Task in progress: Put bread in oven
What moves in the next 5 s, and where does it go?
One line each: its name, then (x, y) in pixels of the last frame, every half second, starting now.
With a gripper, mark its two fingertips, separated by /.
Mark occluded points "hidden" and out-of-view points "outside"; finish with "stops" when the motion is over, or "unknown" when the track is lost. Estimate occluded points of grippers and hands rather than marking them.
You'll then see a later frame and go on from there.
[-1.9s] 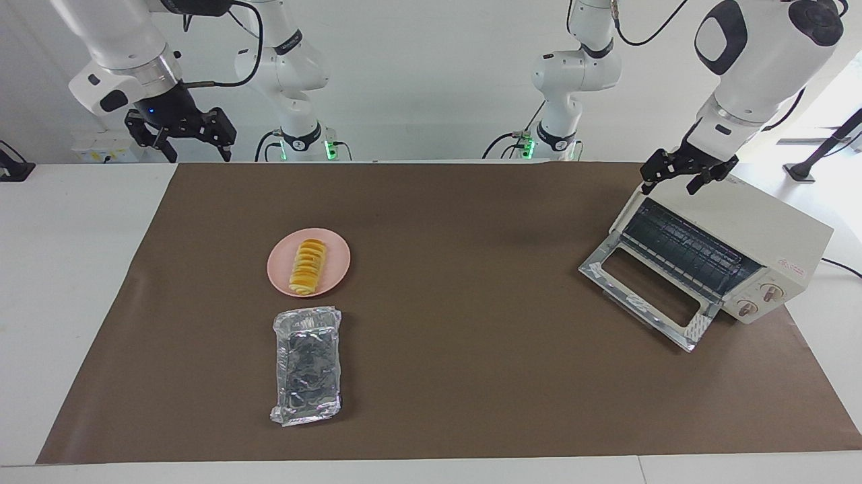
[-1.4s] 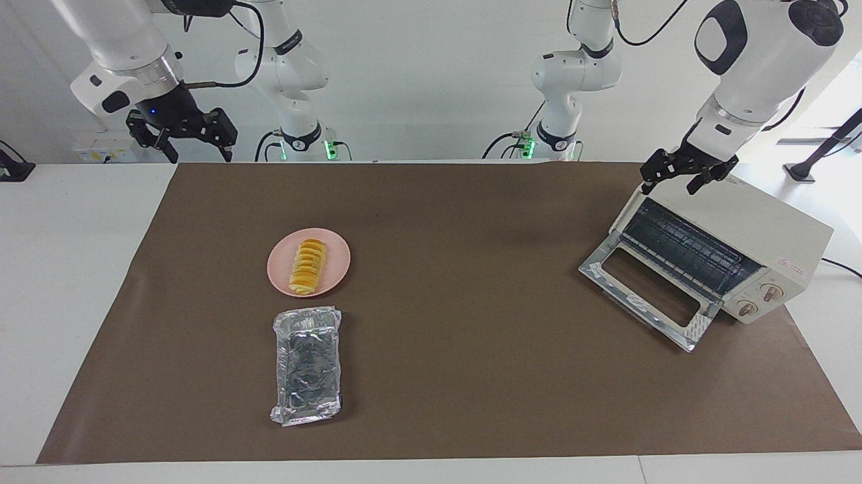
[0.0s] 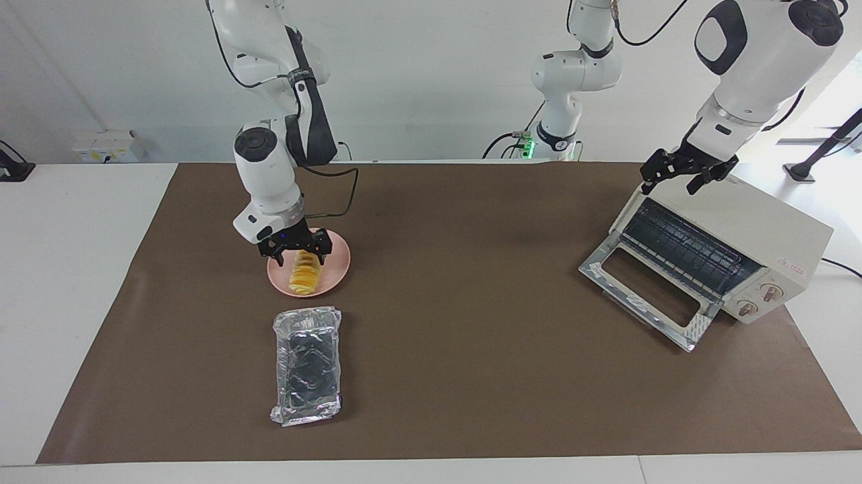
yellow ridged bread: (308, 266) (308, 266) (308, 266) (304, 265) (291, 275) (287, 313) (308, 350) (312, 365) stops
robot's right gripper: (283, 264)/(320, 262) (287, 276)/(323, 274) (299, 280)/(313, 279) (299, 277)/(304, 277) (274, 280)/(280, 279) (280, 331)/(286, 330) (298, 362)/(304, 360) (305, 377)/(313, 374) (292, 375)/(330, 358) (251, 378)/(296, 364) (244, 377)/(288, 366)

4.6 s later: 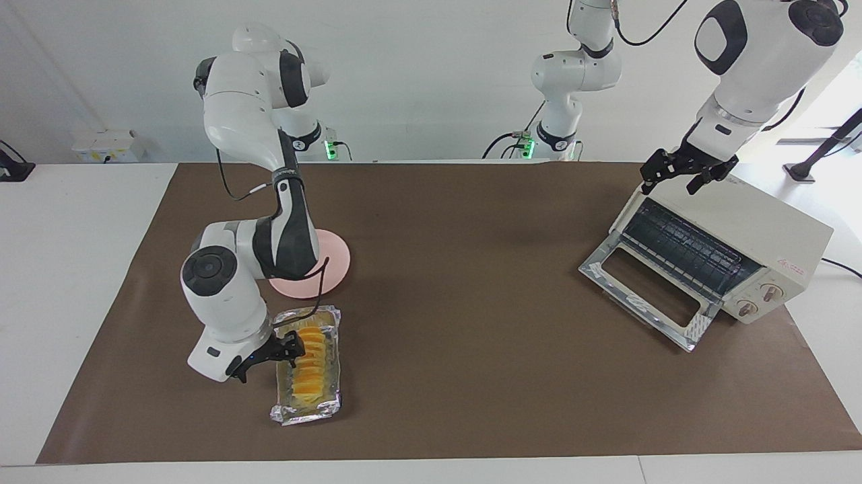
yellow ridged bread: (310, 363) (310, 363) (309, 363) (308, 360) (352, 339) (434, 309) (475, 303) stops
aluminium foil tray: (307, 364) (307, 364) (306, 364) (307, 362) (355, 339) (440, 307) (482, 299) stops
robot's left gripper: (648, 191)/(691, 190) (648, 191)/(691, 190) (648, 191)/(691, 190) (648, 191)/(691, 190) (648, 191)/(691, 190) (648, 191)/(691, 190) (648, 191)/(691, 190) (643, 190)/(686, 190) (590, 194)/(634, 195) (518, 214)/(560, 216) (435, 249)/(475, 247)
robot's right gripper: (245, 378)/(291, 364) (244, 378)/(286, 368) (255, 380)/(282, 374) (278, 377)/(278, 377) (304, 347)/(305, 347) (417, 314)/(418, 314) (454, 306)/(454, 306) (448, 314)/(454, 312) (424, 298)/(461, 293) (349, 312)/(392, 312) (222, 300)/(270, 295)

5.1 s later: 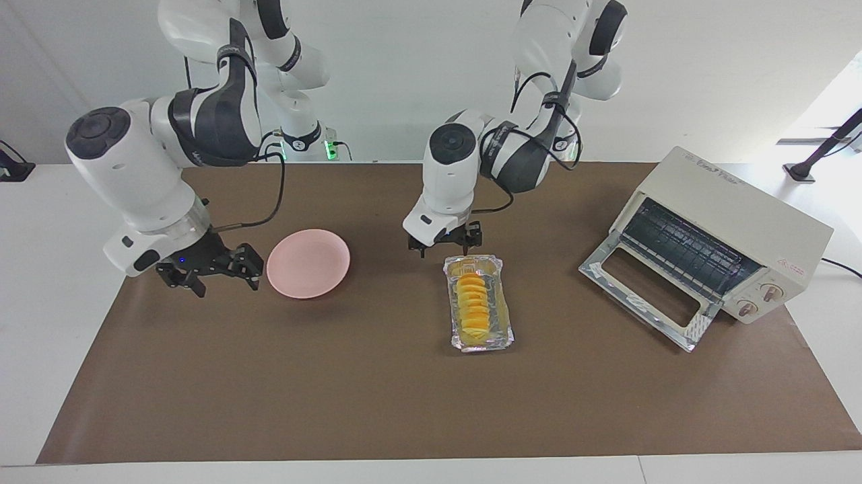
yellow ridged bread: (473, 307) (473, 307) (473, 307) (473, 307) (476, 308) (531, 309) (585, 304) (635, 285) (661, 270) (667, 263) (672, 260)
aluminium foil tray: (478, 304) (478, 304) (478, 304) (478, 304) (480, 304) (536, 306) (590, 302) (639, 283) (665, 268) (672, 261) (678, 258)
robot's left gripper: (425, 256)/(464, 254) (420, 282)/(456, 279) (431, 295)/(464, 292) (434, 297)/(459, 295) (443, 299)/(449, 298) (479, 299)/(480, 299) (571, 308)/(572, 308) (637, 292)/(637, 291) (636, 272)/(637, 272) (649, 270)/(649, 269) (657, 271)/(657, 270)
robot's right gripper: (205, 292)/(254, 286) (166, 236)/(218, 231) (146, 193)/(199, 189) (151, 168)/(202, 165) (154, 149)/(205, 146) (150, 151)/(203, 149) (152, 154)/(204, 152) (154, 157)/(206, 154) (158, 155)/(210, 152) stops

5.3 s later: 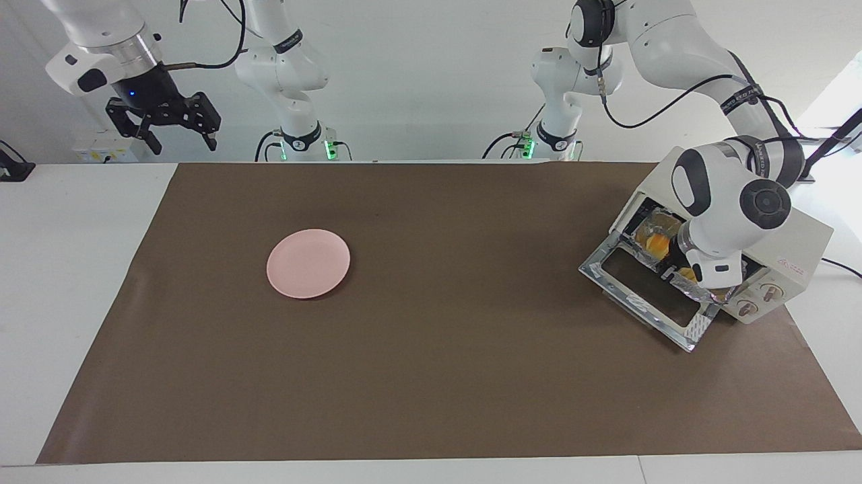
robot's left gripper: (663, 268)/(663, 268) (670, 261)/(671, 260) (675, 257)/(678, 253) (663, 272)/(684, 247) (646, 277)/(672, 251) (660, 269)/(695, 252) (698, 237)/(737, 226) (681, 224)/(722, 218) (662, 222)/(704, 221) (650, 219)/(693, 219) (641, 200)/(684, 200)

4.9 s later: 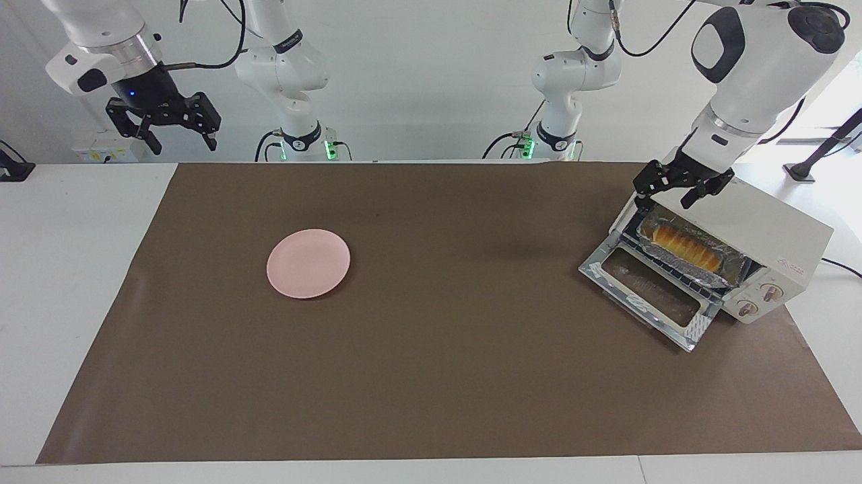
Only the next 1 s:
robot's left gripper: (642, 205)/(685, 205) (653, 183)/(697, 182) (652, 178)/(696, 176)

